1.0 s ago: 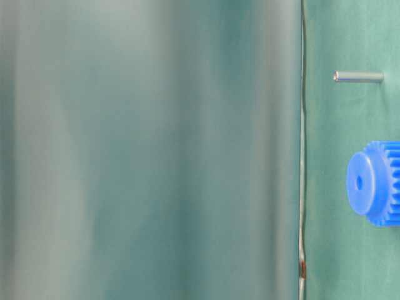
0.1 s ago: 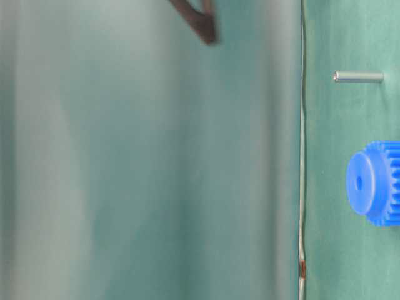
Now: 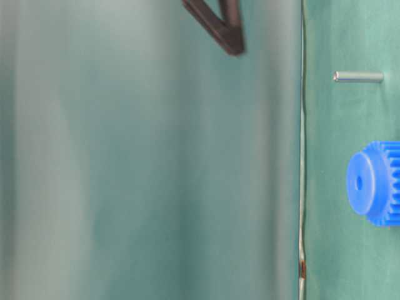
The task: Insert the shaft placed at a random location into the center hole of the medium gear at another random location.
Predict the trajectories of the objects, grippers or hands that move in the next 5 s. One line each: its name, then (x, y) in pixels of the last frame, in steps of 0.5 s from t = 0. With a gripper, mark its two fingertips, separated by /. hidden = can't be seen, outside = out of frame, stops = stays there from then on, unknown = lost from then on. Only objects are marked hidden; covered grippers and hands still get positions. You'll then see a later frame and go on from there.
silver metal shaft: (359, 77) (359, 77) (359, 77) (350, 77) (342, 78) (327, 115) (313, 152) (299, 188) (332, 188) (330, 189) (308, 191)
black gripper: (239, 54)/(231, 51) (324, 79)/(308, 73) (348, 81)/(330, 74) (337, 81)/(325, 75) (326, 80)/(320, 76) (309, 117)/(305, 112) (293, 154)/(290, 149) (278, 191)/(275, 185) (312, 194)/(309, 188) (309, 196)/(307, 189) (287, 196)/(285, 190)

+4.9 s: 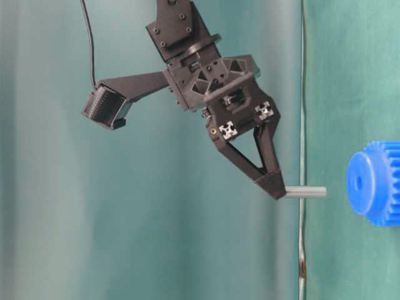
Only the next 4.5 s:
silver metal shaft: (302, 192) (329, 189) (315, 186) (330, 186) (334, 185) (332, 185) (339, 183) (366, 181) (371, 183) (373, 184)
black gripper: (281, 196)/(279, 190) (309, 195)/(306, 188) (295, 191)/(293, 184) (309, 190)/(307, 184) (313, 190)/(311, 183) (311, 189)/(309, 183) (319, 188)/(317, 181) (347, 184)/(344, 178) (351, 188)/(348, 182) (353, 191)/(350, 184)

